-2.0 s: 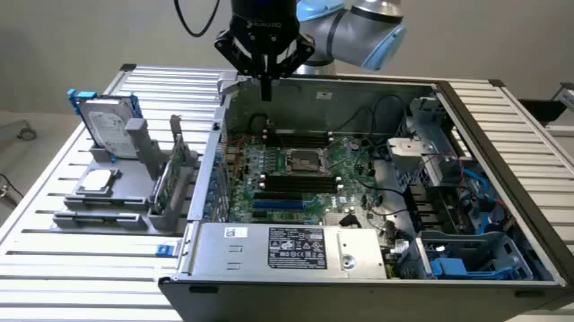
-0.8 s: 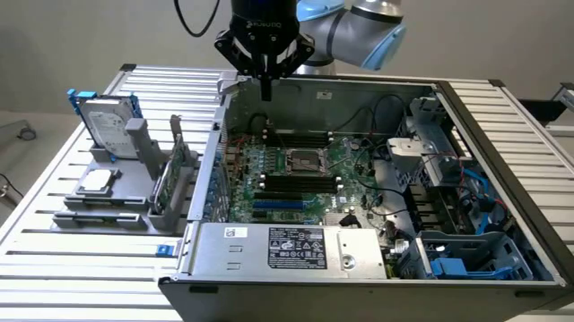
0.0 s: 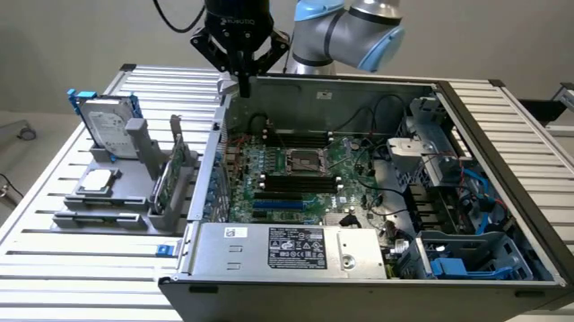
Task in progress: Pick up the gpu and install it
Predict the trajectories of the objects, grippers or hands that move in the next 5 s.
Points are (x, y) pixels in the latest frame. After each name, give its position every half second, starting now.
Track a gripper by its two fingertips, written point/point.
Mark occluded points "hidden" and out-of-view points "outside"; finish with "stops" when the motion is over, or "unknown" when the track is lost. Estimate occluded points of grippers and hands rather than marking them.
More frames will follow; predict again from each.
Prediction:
gripper: (247, 94)/(247, 94) (233, 95)/(232, 95) (219, 99)/(218, 99) (205, 102)/(204, 102) (190, 104)/(190, 104) (180, 106)/(180, 106) (174, 109)/(173, 109) (167, 113)/(167, 113) (164, 117)/(163, 117) (160, 120)/(160, 120) (158, 122)/(157, 122)

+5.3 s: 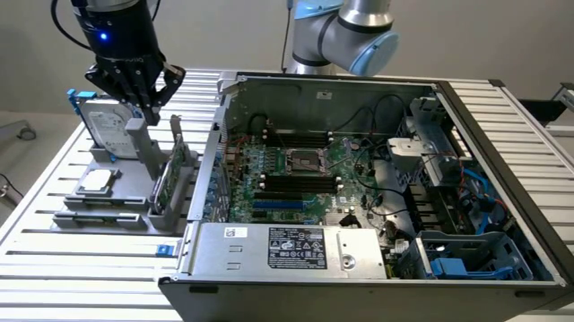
gripper: (155, 123)/(155, 123) (153, 123)/(153, 123) (153, 123)/(153, 123) (153, 123)/(153, 123) (158, 124)/(148, 123) (163, 127)/(142, 126) (163, 133)/(142, 132) (163, 138)/(143, 138) (164, 144)/(144, 143) (166, 148)/(145, 147) (167, 152)/(147, 151)

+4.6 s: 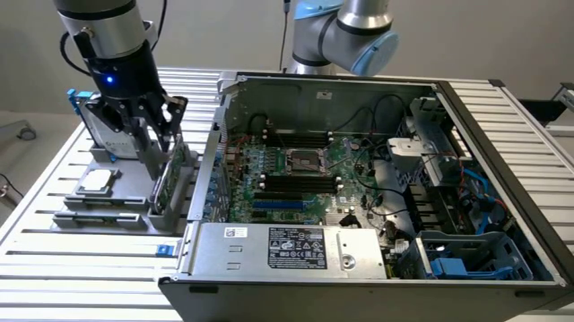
gripper: (166, 149)/(146, 148) (167, 153)/(147, 152) (169, 156)/(149, 156) (170, 160)/(151, 160) (172, 164)/(153, 163) (173, 167)/(154, 167) (175, 171)/(156, 170) stops

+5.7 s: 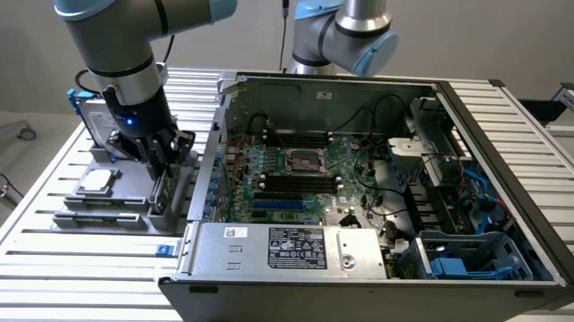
green graphics card: (167, 174) (167, 174) (166, 173) (166, 172) (165, 171) (163, 166) (160, 158) (158, 149) (161, 139) (164, 129) (168, 119)
gripper: (171, 174)/(162, 174) (171, 174)/(162, 174) (171, 174)/(162, 174) (171, 174)/(161, 174) (170, 170)/(160, 170) (167, 164)/(158, 164) (164, 155)/(154, 155) (161, 145)/(150, 145) (159, 135)/(148, 134) (160, 124)/(148, 123) (166, 112)/(154, 111)

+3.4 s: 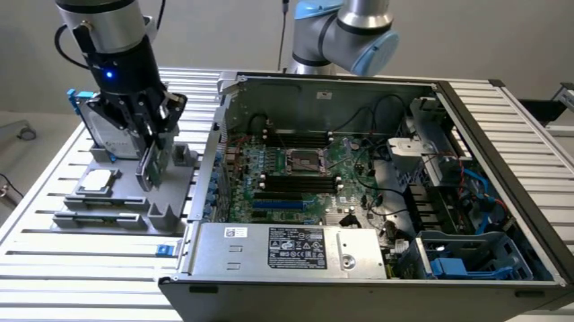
green graphics card: (157, 151) (160, 141) (164, 131) (167, 121) (170, 111) (184, 108) (198, 104) (212, 101) (227, 100) (245, 102) (264, 104)
gripper: (161, 147)/(151, 147) (159, 137)/(148, 137) (159, 126)/(148, 126) (164, 114)/(152, 114) (176, 102)/(163, 101) (188, 89)/(175, 88) (203, 84)/(190, 83) (219, 85)/(207, 84) (236, 85)/(224, 85) (253, 86)/(241, 85) (270, 87)/(258, 86)

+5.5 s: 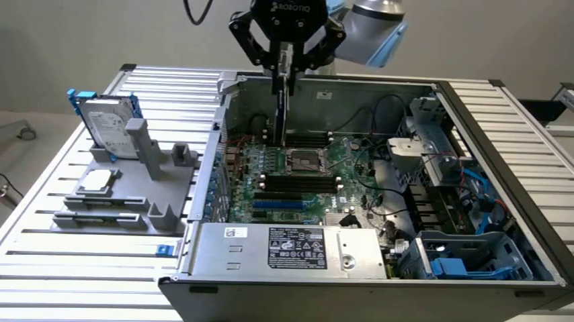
green graphics card: (282, 106) (289, 107) (297, 108) (304, 108) (306, 108) (307, 108) (307, 108) (307, 110) (308, 111) stops
gripper: (287, 91)/(274, 90) (302, 94)/(290, 93) (309, 94)/(297, 94) (310, 94)/(298, 94) (311, 94)/(300, 93) (312, 94)/(300, 94) (312, 94)/(300, 94) (312, 95)/(300, 94) (314, 98)/(302, 98) (313, 101)/(302, 101) (313, 104)/(301, 104)

